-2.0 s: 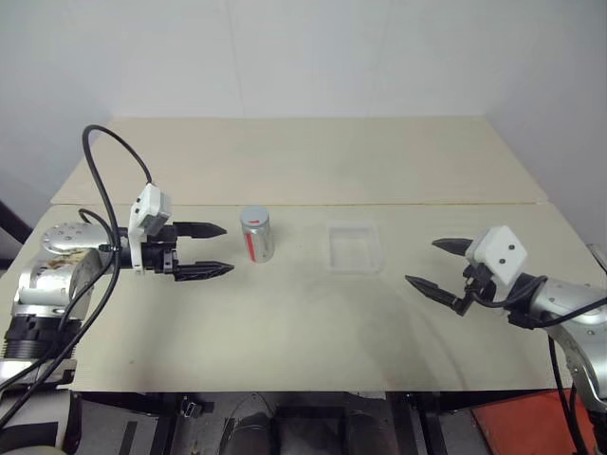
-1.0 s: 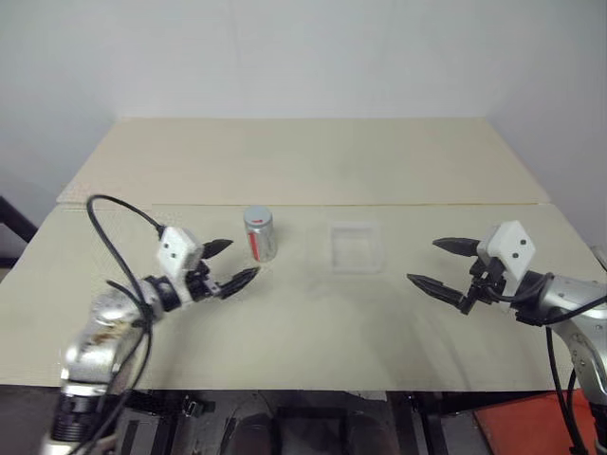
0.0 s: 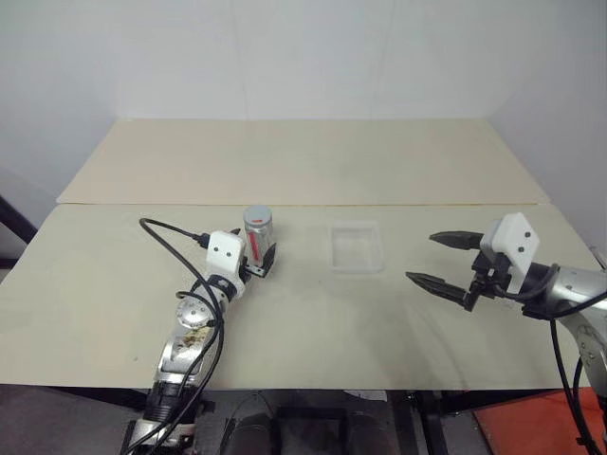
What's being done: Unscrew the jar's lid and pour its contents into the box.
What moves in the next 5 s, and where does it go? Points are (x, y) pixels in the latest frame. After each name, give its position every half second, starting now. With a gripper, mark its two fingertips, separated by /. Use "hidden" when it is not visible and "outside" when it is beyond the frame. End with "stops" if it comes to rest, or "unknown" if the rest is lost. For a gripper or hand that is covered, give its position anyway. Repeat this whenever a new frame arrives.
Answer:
silver jar with red stripe: (259, 238) (259, 238) (266, 237) (283, 238) (303, 243) (312, 245) (312, 252) (311, 261) (305, 250) (298, 240) (295, 236)
gray lid with red mark: (257, 216) (257, 216) (265, 215) (282, 213) (301, 212) (313, 215) (313, 224) (314, 234) (306, 223) (298, 212) (295, 208)
left gripper: (241, 228)/(276, 243) (247, 221)/(285, 233) (254, 217)/(282, 221) (286, 219)/(303, 231) (325, 225)/(328, 246) (335, 229)/(338, 250) (336, 240)/(337, 262) (339, 253)/(336, 277) (330, 238)/(328, 261) (320, 224)/(321, 246) (317, 219)/(318, 241)
right gripper: (429, 238)/(405, 273) (432, 236)/(409, 273) (432, 237)/(409, 274) (386, 219)/(364, 259) (332, 192)/(311, 236) (313, 191)/(293, 227) (305, 204)/(299, 241) (295, 220)/(307, 257) (296, 203)/(293, 240) (298, 186)/(278, 222) (306, 180)/(282, 213)

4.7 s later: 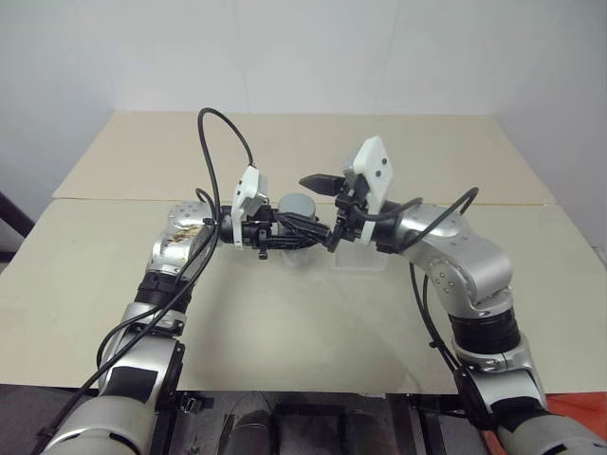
gray lid with red mark: (297, 208) (294, 208) (291, 208) (291, 207) (303, 202) (290, 203) (284, 202) stops
right gripper: (299, 182)/(274, 215) (312, 179)/(288, 212) (325, 176)/(301, 208) (328, 174)/(305, 206) (294, 178)/(270, 209) (317, 175)/(298, 206) (321, 174)/(306, 210) (293, 177)/(278, 214) (290, 179)/(274, 214) (310, 177)/(295, 211) (327, 177)/(310, 208)

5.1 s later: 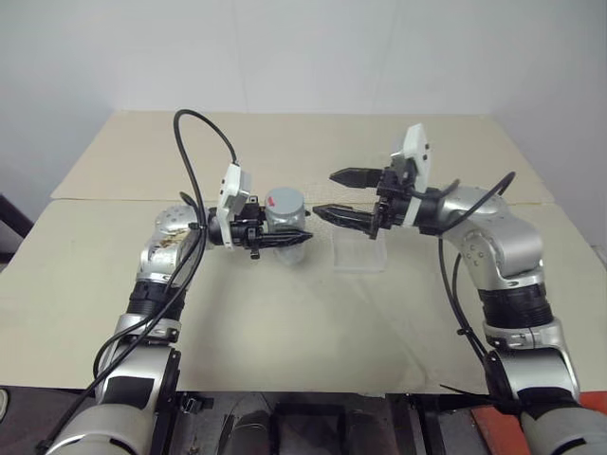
silver jar with red stripe: (286, 231) (290, 230) (288, 229) (286, 228) (285, 235) (285, 235) (287, 224) (300, 214) (326, 206) (352, 198) (363, 186)
gray lid with red mark: (285, 201) (287, 199) (285, 197) (283, 195) (300, 154) (355, 154) (410, 214) (430, 246) (439, 249) (448, 251) (448, 251)
left gripper: (310, 213)/(313, 235) (313, 211)/(317, 232) (311, 210)/(315, 231) (309, 208)/(312, 229) (309, 220)/(311, 242) (309, 221)/(311, 243) (309, 207)/(314, 229) (321, 199)/(327, 217) (346, 201)/(353, 209) (371, 202)/(378, 201) (383, 190)/(390, 183)
right gripper: (329, 177)/(312, 209) (294, 179)/(276, 214) (288, 180)/(270, 211) (281, 182)/(265, 207) (296, 142)/(280, 168) (352, 143)/(335, 164) (410, 203)/(393, 214) (430, 230)/(410, 238) (435, 219)/(413, 229) (440, 208)/(416, 220) (447, 203)/(421, 213)

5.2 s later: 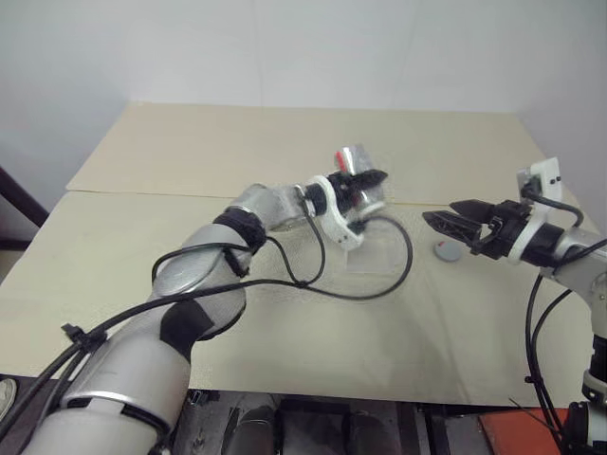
silver jar with red stripe: (360, 181) (312, 163) (308, 183) (331, 185) (353, 188) (359, 179) (316, 169) (292, 215) (295, 220) stops
left gripper: (380, 184)/(388, 175) (302, 153)/(327, 160) (299, 173)/(324, 181) (331, 181)/(350, 184) (363, 188)/(375, 188) (378, 182)/(385, 176) (313, 159)/(334, 174) (285, 199)/(310, 207) (287, 203)/(313, 210) (279, 208)/(310, 225) (269, 225)/(293, 251)
right gripper: (449, 205)/(422, 214) (442, 203)/(415, 215) (438, 205)/(412, 218) (442, 200)/(413, 213) (445, 195)/(415, 208) (448, 191)/(417, 204) (432, 188)/(406, 204) (427, 196)/(402, 214) (429, 205)/(404, 224) (429, 207)/(404, 226) (432, 218)/(409, 239)

